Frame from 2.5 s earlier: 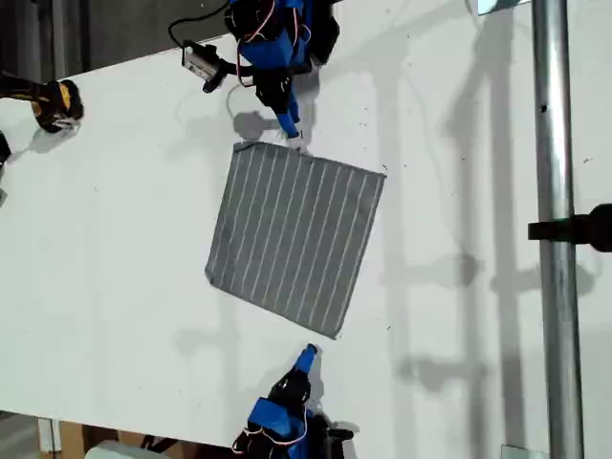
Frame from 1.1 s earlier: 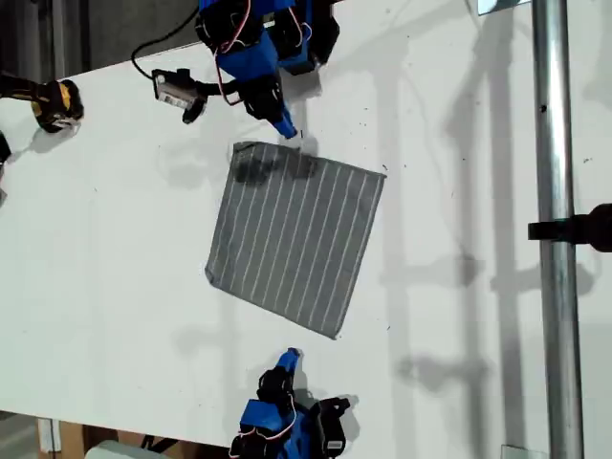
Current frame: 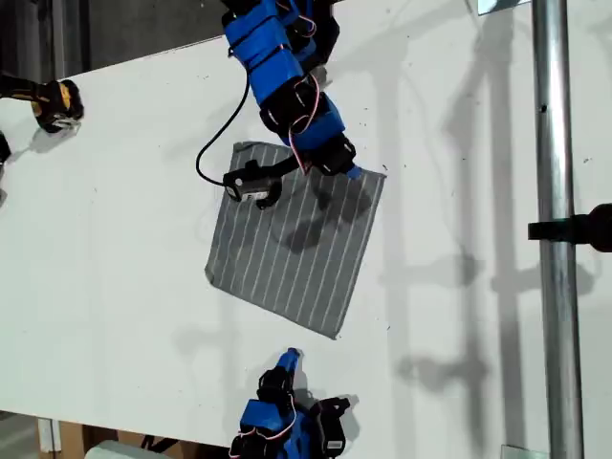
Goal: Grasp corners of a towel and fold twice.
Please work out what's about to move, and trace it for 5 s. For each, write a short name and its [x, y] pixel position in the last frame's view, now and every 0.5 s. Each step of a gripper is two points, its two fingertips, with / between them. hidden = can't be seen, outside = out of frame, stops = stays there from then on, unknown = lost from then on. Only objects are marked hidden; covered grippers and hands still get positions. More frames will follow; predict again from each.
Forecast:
robot's left gripper: [295, 346]/[295, 346] [295, 346]/[295, 346] [295, 346]/[295, 346] [295, 346]/[295, 346] [295, 346]/[295, 346] [295, 346]/[295, 346] [293, 343]/[293, 343] [292, 341]/[292, 341] [316, 325]/[316, 326] [327, 325]/[313, 330] [316, 326]/[297, 334]
robot's right gripper: [348, 171]/[348, 171] [350, 175]/[369, 201] [356, 163]/[376, 191] [359, 163]/[376, 191] [355, 169]/[370, 195] [359, 176]/[360, 178] [360, 179]/[360, 180] stops

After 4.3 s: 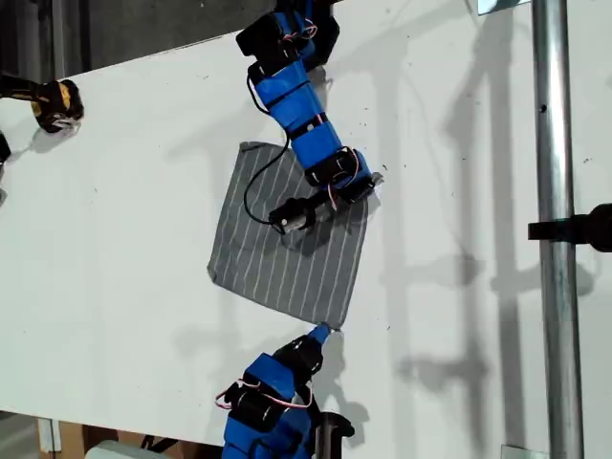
grey striped towel: [293, 233] [293, 233] [293, 233] [293, 233] [290, 233] [288, 233] [292, 238] [291, 246] [278, 240] [263, 238] [257, 234]
robot's left gripper: [327, 325]/[322, 327] [318, 327]/[298, 334] [323, 321]/[304, 329] [326, 318]/[308, 329] [319, 313]/[305, 322] [323, 311]/[322, 312] [318, 322]/[317, 322] [308, 329]/[307, 329] [261, 311]/[260, 311] [230, 299]/[230, 300] [224, 290]/[224, 291]
robot's right gripper: [360, 181]/[360, 181] [360, 181]/[360, 182] [360, 181]/[360, 182] [359, 182]/[360, 182] [358, 183]/[359, 184] [355, 181]/[355, 181] [359, 185]/[359, 186] [345, 183]/[345, 183] [288, 161]/[288, 161] [256, 148]/[256, 149] [244, 135]/[244, 136]

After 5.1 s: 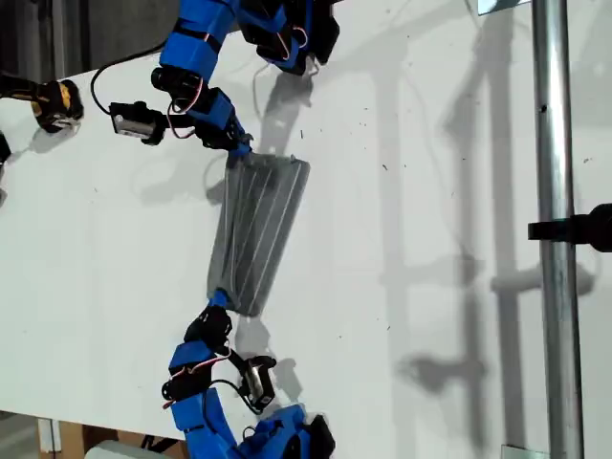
grey striped towel: [256, 232] [263, 233] [266, 236] [268, 237] [270, 237] [271, 237] [271, 237] [270, 238] [268, 251] stops
robot's left gripper: [225, 290]/[224, 291] [232, 290]/[232, 290] [243, 294]/[242, 295] [260, 301]/[259, 303] [246, 316]/[235, 329] [251, 332]/[244, 343] [290, 338]/[286, 341] [294, 338]/[291, 341] stops
robot's right gripper: [246, 133]/[246, 134] [272, 140]/[272, 141] [288, 149]/[288, 149] [301, 154]/[301, 154] [287, 139]/[292, 162] [290, 90]/[288, 114] [307, 111]/[301, 136] [289, 143]/[282, 166] [290, 174]/[283, 197] [287, 155]/[282, 180] [290, 170]/[286, 195]

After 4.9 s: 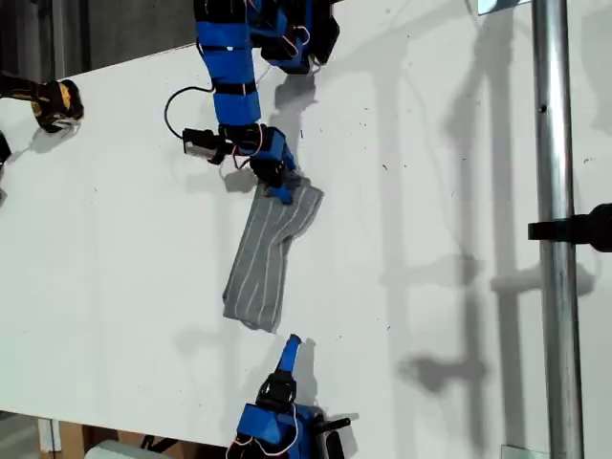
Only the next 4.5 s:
grey striped towel: [268, 251] [268, 251] [281, 200] [282, 195] [282, 198] [278, 214] [276, 224] [274, 229] stops
robot's right gripper: [290, 165]/[285, 190] [286, 183]/[285, 191] [286, 123]/[286, 124] [288, 121]/[288, 122] [270, 161]/[270, 162] [268, 201]/[268, 201] [265, 230]/[265, 230] [266, 244]/[264, 265] [240, 206]/[238, 216] [294, 118]/[294, 118]

